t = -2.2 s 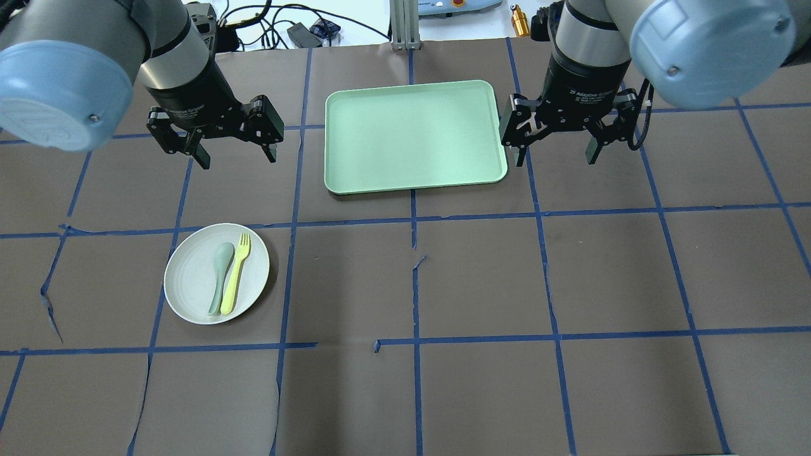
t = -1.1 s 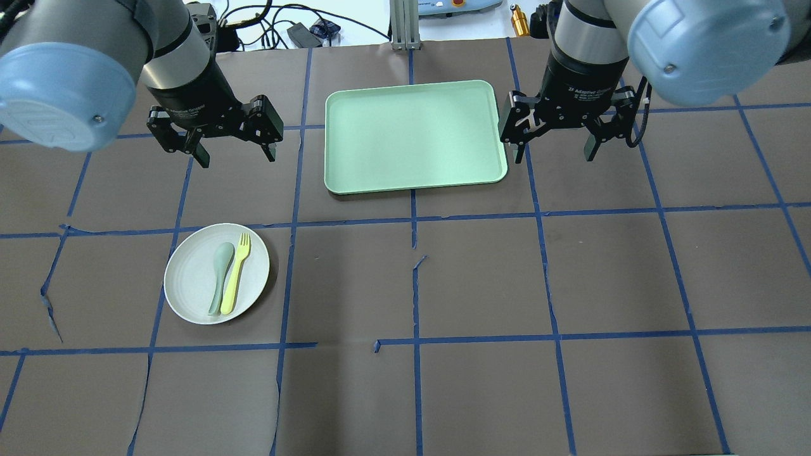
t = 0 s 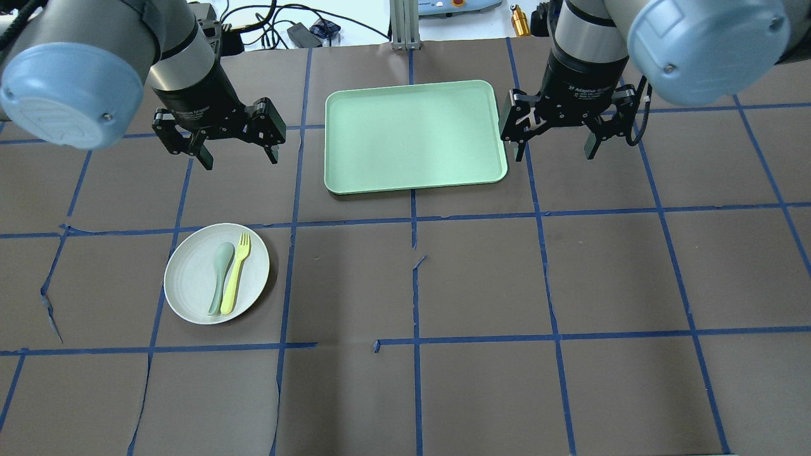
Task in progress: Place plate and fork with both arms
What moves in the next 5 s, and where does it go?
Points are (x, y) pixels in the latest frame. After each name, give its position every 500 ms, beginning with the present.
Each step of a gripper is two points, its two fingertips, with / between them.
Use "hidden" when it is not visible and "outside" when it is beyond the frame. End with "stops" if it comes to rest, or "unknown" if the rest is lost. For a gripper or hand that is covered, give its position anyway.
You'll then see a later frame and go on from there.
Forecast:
white round plate: (217, 274) (217, 274) (217, 274) (217, 274) (217, 274) (217, 274) (216, 262) (231, 215) (289, 142) (363, 114) (403, 115)
yellow plastic fork: (236, 274) (236, 274) (236, 274) (236, 274) (236, 274) (236, 274) (234, 263) (250, 215) (306, 142) (377, 115) (416, 116)
pale green spoon: (221, 276) (221, 276) (221, 276) (221, 276) (221, 276) (221, 276) (220, 265) (235, 220) (291, 150) (363, 123) (402, 124)
robot's left gripper: (214, 166)/(274, 160) (214, 168)/(273, 162) (161, 182)/(217, 175) (122, 233)/(169, 227) (146, 272)/(182, 268) (160, 281)/(185, 278) (172, 275)/(173, 275) (168, 231)/(169, 231) (240, 158)/(242, 157) (327, 129)/(329, 128) (364, 131)/(366, 130)

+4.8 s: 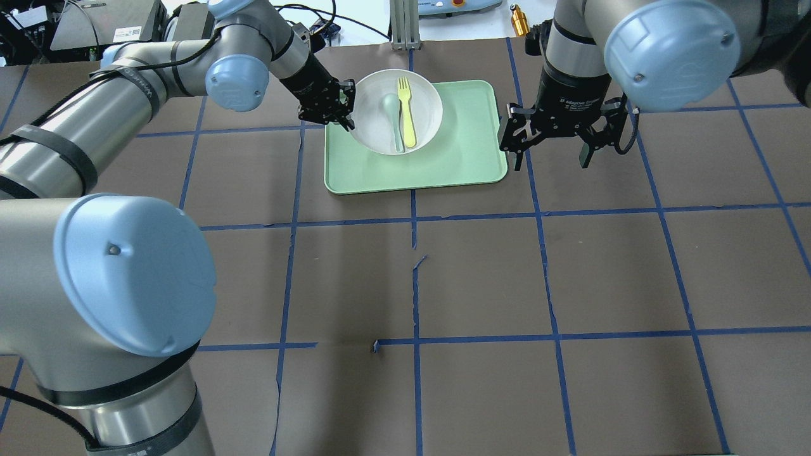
white round plate: (394, 111) (417, 121) (421, 124) stops
yellow plastic fork: (407, 113) (429, 122) (433, 125) stops
pale green spoon: (393, 120) (416, 128) (420, 131) stops
robot's left gripper: (354, 128)/(355, 127) (375, 136)/(376, 135) (377, 138)/(384, 135) (333, 133)/(372, 122) (243, 134)/(294, 130) (219, 153)/(274, 148) (218, 159)/(274, 154) stops
robot's right gripper: (519, 166)/(580, 164) (518, 167)/(578, 165) (516, 159)/(575, 157) (497, 111)/(551, 112) (459, 88)/(493, 88) (435, 112)/(457, 112) (426, 126)/(447, 126) (428, 132)/(446, 132) stops

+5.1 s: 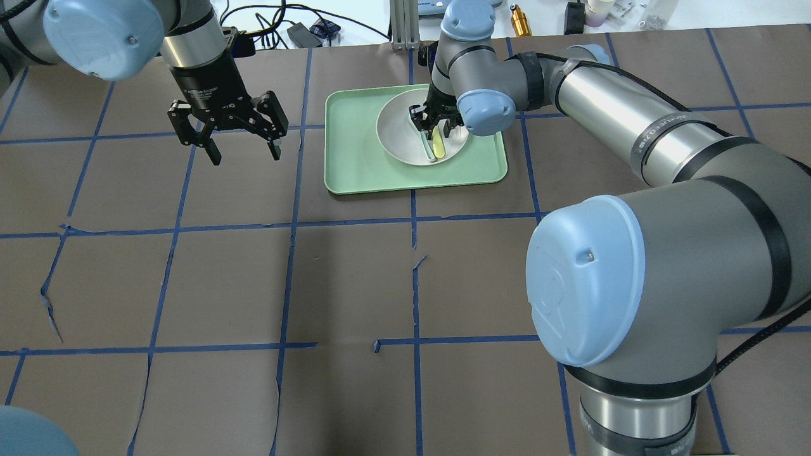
yellow plastic fork: (435, 128) (437, 128) (440, 120) (456, 112) (481, 116) (482, 129) stops
robot's left gripper: (221, 163)/(276, 158) (220, 163)/(275, 158) (220, 163)/(275, 158) (220, 163)/(275, 158) (221, 165)/(276, 160) (222, 166)/(277, 160) (222, 153)/(278, 147) (226, 145)/(284, 136) (224, 141)/(282, 138) (218, 144)/(278, 139) (223, 148)/(282, 141)
robot's right gripper: (430, 134)/(446, 133) (435, 137)/(444, 136) (436, 127)/(444, 127) (459, 109)/(468, 109) (480, 128)/(489, 128) (474, 132)/(501, 131) (497, 119)/(544, 115) (522, 120)/(582, 115) (518, 142)/(582, 141) (521, 152)/(585, 151) (524, 150)/(589, 148)

